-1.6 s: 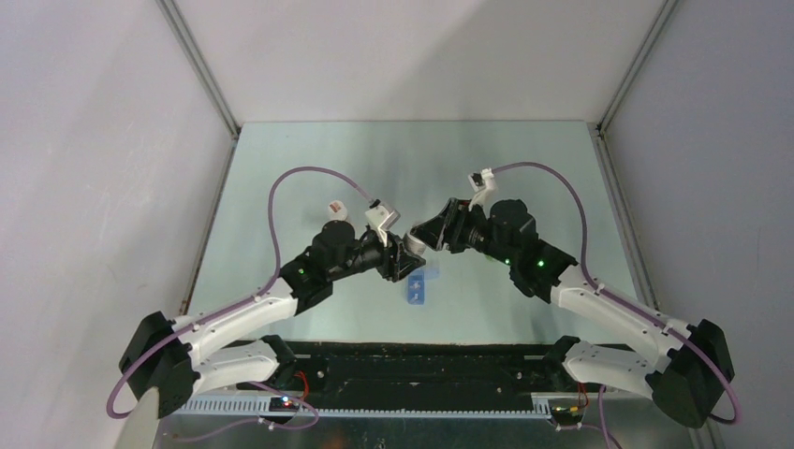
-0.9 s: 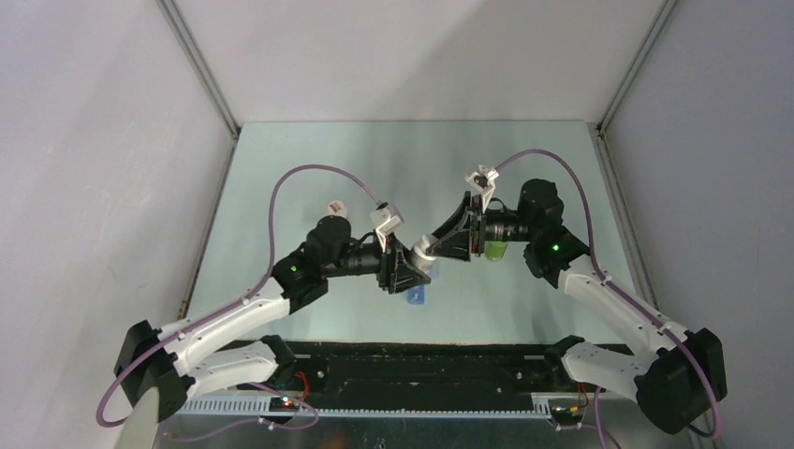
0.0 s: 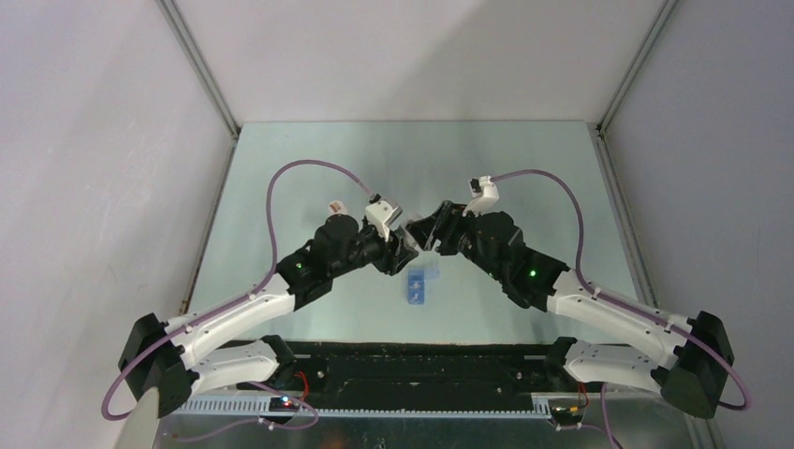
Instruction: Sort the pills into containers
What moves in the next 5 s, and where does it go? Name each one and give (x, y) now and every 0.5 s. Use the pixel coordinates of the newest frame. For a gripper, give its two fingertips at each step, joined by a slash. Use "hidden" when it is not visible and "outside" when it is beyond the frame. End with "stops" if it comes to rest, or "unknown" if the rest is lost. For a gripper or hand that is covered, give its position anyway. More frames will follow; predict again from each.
white pill bottle with blue label: (408, 241) (405, 241) (404, 245) (412, 253) (410, 249) (414, 255) (416, 251) (412, 248) (407, 247) (411, 253) (413, 260)
white bottle cap: (416, 228) (412, 230) (411, 235) (420, 242) (418, 238) (423, 244) (426, 238) (422, 235) (416, 236) (422, 239) (426, 248)
robot's left gripper: (404, 239)/(417, 251) (403, 239)/(416, 251) (406, 246)/(418, 258) (413, 254)/(423, 267) (412, 249)/(423, 262) (415, 255)/(424, 268) (414, 253)/(424, 267) (408, 248)/(420, 261) (407, 248)/(419, 260) (413, 253)/(422, 268) (416, 259)/(422, 275)
robot's right gripper: (408, 225)/(427, 226) (404, 221)/(419, 222) (408, 230)/(414, 226) (408, 232)/(428, 223) (409, 225)/(420, 226) (418, 235)/(423, 231) (424, 223)/(443, 219) (416, 223)/(436, 229) (413, 227)/(422, 229) (422, 235)/(425, 229) (421, 243)/(428, 226)

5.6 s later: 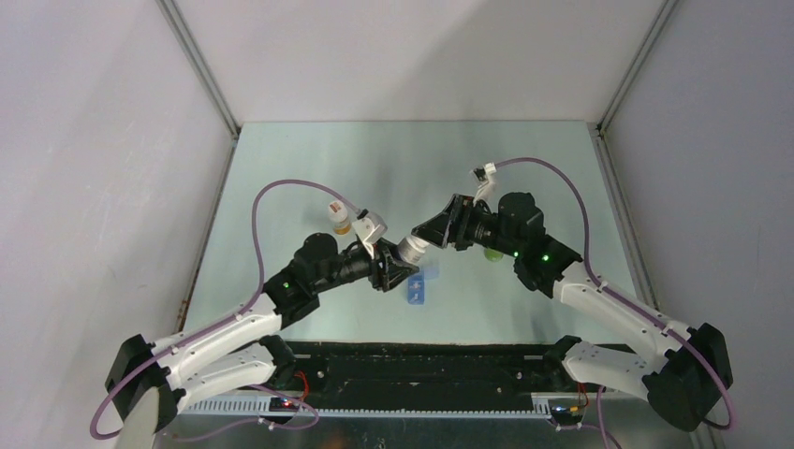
white pill bottle with blue label: (408, 252) (406, 251) (413, 257) (416, 266) (409, 258) (394, 258) (393, 261) (393, 263) (394, 266) stops
white bottle cap: (419, 239) (416, 238) (428, 244) (436, 232) (445, 202) (449, 236) stops
robot's left gripper: (408, 252)/(418, 266) (406, 250)/(417, 263) (416, 257)/(422, 274) (414, 267)/(419, 285) (405, 259)/(413, 275) (389, 259)/(401, 273) (389, 257)/(401, 271) (388, 264)/(399, 278) stops
robot's right gripper: (413, 230)/(426, 230) (415, 233)/(422, 233) (428, 247)/(430, 238) (435, 241)/(437, 229) (442, 206)/(450, 201) (443, 228)/(455, 227) (444, 240)/(457, 238) (435, 248)/(463, 245) (426, 275)/(448, 275) (424, 271)/(431, 273) (430, 266)/(430, 266)

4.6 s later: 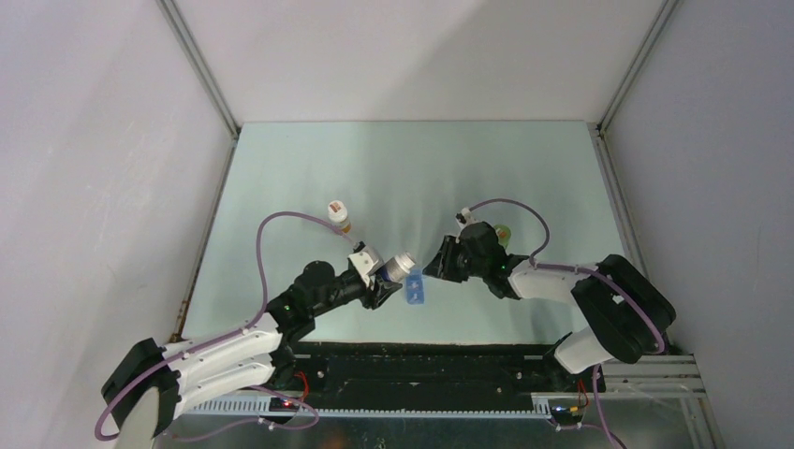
white pill bottle with blue label: (396, 269) (395, 270) (404, 279) (416, 289) (425, 282) (429, 282) (430, 283) hidden hidden hidden hidden
blue pill organizer: (416, 285) (421, 282) (432, 289) (443, 298) stops
robot's left gripper: (391, 268)/(401, 283) (390, 268)/(401, 283) (396, 279)/(405, 294) (408, 287)/(416, 303) (415, 281)/(423, 297) (410, 282)/(418, 298) stops
robot's right gripper: (424, 271)/(430, 272) (432, 266)/(432, 266) (448, 276)/(448, 276) (441, 278)/(463, 278) (455, 262)/(475, 264) (462, 256)/(481, 260) (466, 255)/(482, 259) (477, 253)/(482, 255) stops

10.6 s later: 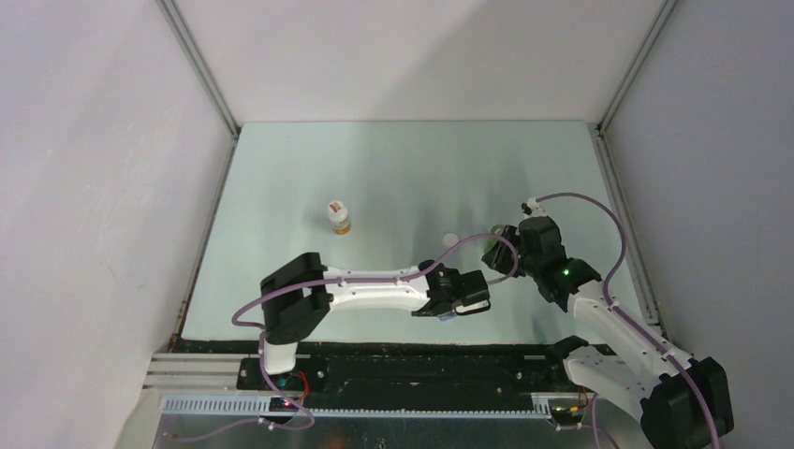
white pill bottle with blue label: hidden hidden hidden hidden hidden hidden hidden (395, 249) (372, 233) (375, 229) (382, 234)
robot's left gripper: (415, 280)/(415, 299) (416, 280)/(416, 298) (414, 279)/(413, 298) (414, 279)/(413, 297) (407, 280)/(408, 298) (410, 277)/(411, 295) (404, 268)/(412, 285) (388, 243)/(404, 256) (367, 228)/(387, 237) (375, 226)/(392, 239) (382, 231)/(396, 244)
robot's right gripper: (484, 257)/(490, 259) (487, 259)/(492, 261) (487, 260)/(493, 262) (487, 260)/(493, 262) (487, 260)/(493, 262) (487, 260)/(493, 263) (485, 261)/(492, 263) (477, 264)/(486, 267) (450, 248)/(477, 251) (437, 234)/(466, 232) (441, 239)/(462, 236)

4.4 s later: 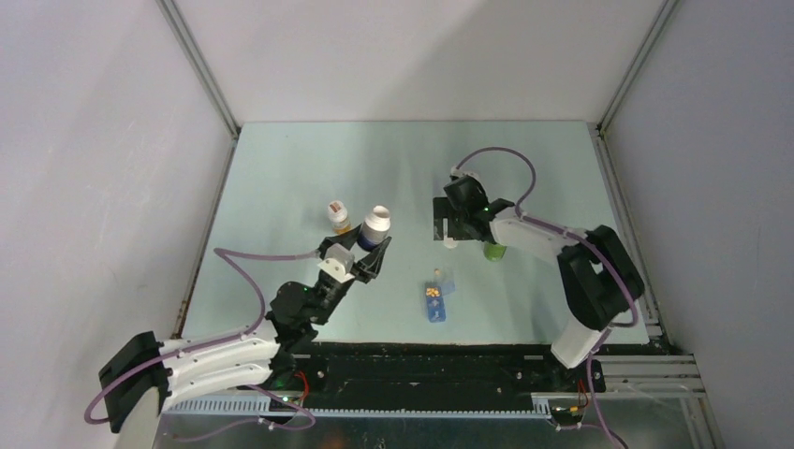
white pill bottle with blue label: (373, 228) (381, 234) (385, 237) (392, 239) (398, 241) (403, 250) (408, 259) (410, 263) (412, 267) (410, 269) (400, 268)
white bottle cap: (450, 241) (450, 241) (451, 241) (446, 242) (440, 243) (435, 248) (431, 252) (430, 256) (432, 259) (427, 263) (416, 261)
robot's left gripper: (371, 223)/(389, 235) (382, 231)/(396, 244) (384, 232)/(398, 247) (389, 235)/(402, 250) (400, 236)/(410, 253) (407, 250)/(414, 269) (412, 256)/(418, 275) (412, 259)/(417, 278) (412, 263)/(417, 281) (409, 266)/(414, 286) (401, 263)/(406, 283)
robot's right gripper: (439, 234)/(469, 232) (440, 238)/(461, 235) (447, 238)/(459, 237) (445, 225)/(457, 225) (436, 236)/(443, 235) (433, 241)/(437, 239) (427, 249)/(432, 247) (427, 253)/(431, 249) (428, 258)/(433, 253) (422, 263)/(427, 258) (412, 259)/(420, 258)

